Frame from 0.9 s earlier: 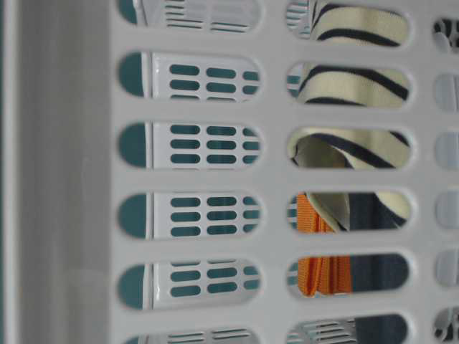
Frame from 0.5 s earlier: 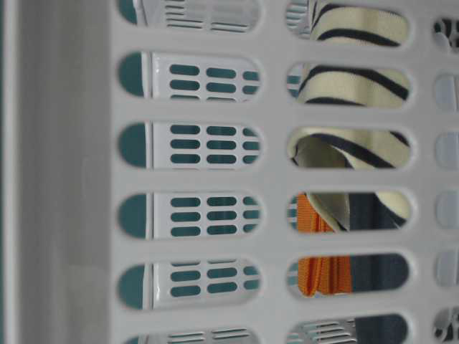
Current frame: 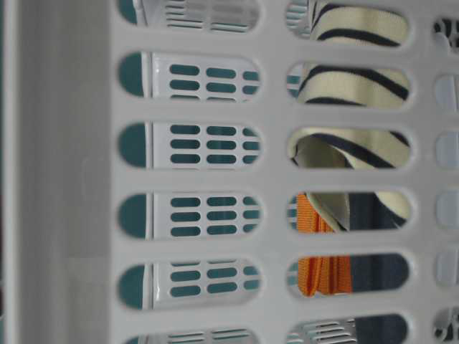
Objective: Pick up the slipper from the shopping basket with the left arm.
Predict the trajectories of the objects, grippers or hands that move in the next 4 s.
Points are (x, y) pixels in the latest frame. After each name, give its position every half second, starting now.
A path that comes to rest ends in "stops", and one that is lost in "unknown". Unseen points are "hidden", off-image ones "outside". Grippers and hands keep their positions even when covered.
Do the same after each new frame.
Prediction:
cream and navy striped slipper: (362, 154) (364, 155) (365, 155) (367, 154) (286, 150) (165, 147) hidden hidden hidden

